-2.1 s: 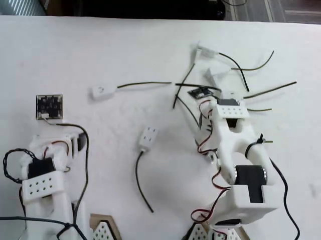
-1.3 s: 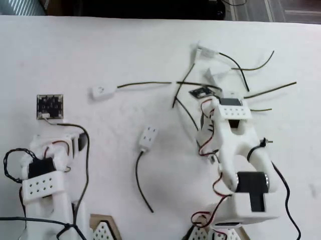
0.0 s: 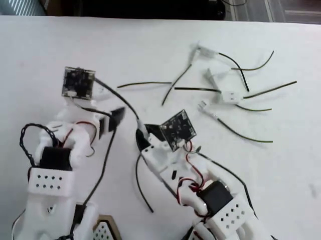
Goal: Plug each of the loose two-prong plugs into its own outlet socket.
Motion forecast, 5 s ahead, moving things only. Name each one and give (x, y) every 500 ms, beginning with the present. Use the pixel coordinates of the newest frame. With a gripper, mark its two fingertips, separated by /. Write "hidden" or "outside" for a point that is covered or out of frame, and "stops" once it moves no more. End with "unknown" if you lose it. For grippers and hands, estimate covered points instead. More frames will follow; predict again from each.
white two-prong plug with black cord: (144, 131) (152, 137) (159, 141) (165, 143) (180, 135) (194, 127) (209, 119) (209, 119) (185, 125) (161, 124) (157, 125)
white outlet socket with black cord: (147, 139) (147, 139) (147, 139) (147, 139) (147, 138) (146, 137) (145, 137) (147, 129) stops
left gripper: (125, 109)/(122, 107) (141, 119)/(136, 117) (129, 122)/(125, 120) (98, 119)/(96, 118) (116, 128)/(111, 123) (134, 138)/(127, 128) (152, 147)/(142, 134) (145, 145)/(137, 129) (110, 124)/(105, 118) (102, 135)/(99, 132) (101, 137)/(98, 134)
right gripper: (138, 130)/(147, 125) (142, 134)/(151, 127) (146, 136)/(155, 131) (151, 136)/(159, 136) (165, 129)/(173, 128) (180, 122)/(188, 120) (194, 115)/(202, 112) (194, 115)/(202, 112) (172, 124)/(181, 120) (153, 126)/(161, 121) (151, 128)/(158, 123)

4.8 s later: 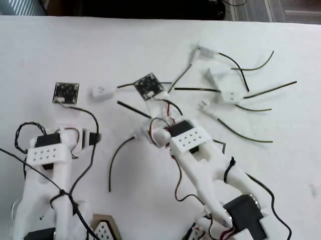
white two-prong plug with black cord: (156, 125) (157, 125) (155, 125) (179, 89) (204, 68) (207, 68) (206, 70) stops
white outlet socket with black cord: (146, 130) (146, 130) (146, 130) (168, 95) (192, 72) (196, 71) (196, 74) stops
white two-prong plug with black cord: (207, 109) (207, 109) (207, 109) (207, 109) (207, 109) (207, 109) (207, 109) (207, 109) (197, 112) (187, 117) (185, 119)
right gripper: (150, 128)/(158, 122) (151, 128)/(159, 123) (150, 128)/(157, 123) (173, 94)/(181, 88) (197, 72)/(206, 68) (199, 80)/(211, 76) (196, 94)/(211, 88) (195, 99)/(211, 95) (195, 105)/(212, 102) (197, 108)/(214, 104) (193, 116)/(205, 106)

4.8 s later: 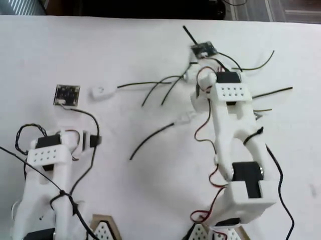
white two-prong plug with black cord: (185, 119) (184, 119) (188, 121) (210, 128) (233, 135) (233, 136) (234, 138) (235, 140) (235, 142) (236, 144) (236, 147)
right gripper: (198, 106)/(215, 102) (187, 124)/(194, 109) (185, 128)/(190, 115) (205, 130)/(213, 122) (229, 136)/(238, 130) (228, 141)/(238, 133) (228, 144)/(238, 135) (231, 145)/(240, 137) (232, 147)/(241, 139) (233, 148)/(241, 141) (234, 150)/(241, 144)

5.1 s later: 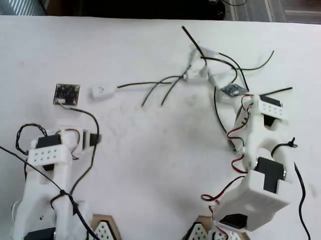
white two-prong plug with black cord: (236, 147) (232, 141) (220, 132) (179, 123) (148, 126) (138, 131) (139, 137) (152, 131) (161, 128) stops
left gripper: (101, 137)/(99, 135) (102, 137)/(100, 134) (104, 133)/(101, 130) (112, 118)/(110, 115) (126, 113)/(124, 111) (137, 118)/(134, 115) (145, 127)/(143, 125) (121, 116)/(119, 114) (109, 109)/(96, 95) (113, 106)/(99, 89) (108, 98)/(101, 85)
right gripper: (234, 151)/(241, 144) (229, 144)/(237, 138) (215, 134)/(224, 129) (173, 126)/(183, 123) (142, 127)/(153, 124) (132, 134)/(143, 130) (135, 140)/(145, 134) (148, 130)/(157, 128) (157, 128)/(166, 127) stops

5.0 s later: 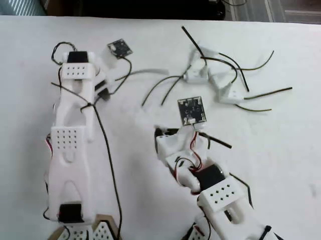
white two-prong plug with black cord: (161, 130) (170, 125) (178, 120) (185, 116) (189, 115) (193, 114) (191, 114) (191, 115) (191, 115) (191, 116) (162, 128)
white outlet socket with black cord: (102, 87) (105, 88) (108, 89) (114, 95) (127, 121) (141, 147) (135, 140) (134, 139) (138, 137) (144, 136) (144, 136)
left gripper: (108, 98)/(101, 85) (111, 97)/(103, 85) (113, 95)/(106, 84) (118, 99)/(110, 89) (130, 131)/(123, 116) (143, 163)/(135, 143) (130, 147)/(123, 132) (131, 149)/(125, 133) (138, 147)/(132, 133) (145, 143)/(138, 130) (109, 130)/(105, 125)
right gripper: (157, 130)/(167, 129) (166, 124)/(175, 125) (174, 119)/(183, 120) (181, 114)/(190, 116) (185, 113)/(194, 115) (189, 113)/(198, 115) (187, 113)/(196, 115) (187, 113)/(196, 115) (186, 113)/(195, 115) (186, 113)/(195, 116) (157, 130)/(165, 128)

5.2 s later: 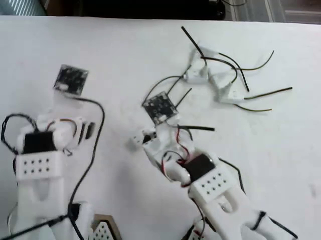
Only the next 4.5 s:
white two-prong plug with black cord: (150, 133) (142, 135) (140, 139) stops
left gripper: (95, 125)/(92, 123) (77, 136)/(74, 133) (77, 137)/(74, 134) (76, 139)/(74, 136) (76, 140)/(74, 137) (76, 142)/(73, 139) (102, 160)/(99, 157) (106, 167)/(103, 165) stops
right gripper: (145, 137)/(153, 133) (137, 140)/(145, 134) (136, 143)/(144, 137) (143, 143)/(152, 136) (150, 143)/(160, 135) (157, 143)/(168, 134) (170, 155)/(175, 152) (183, 155)/(188, 153) (183, 161)/(188, 159) (185, 170)/(190, 169)

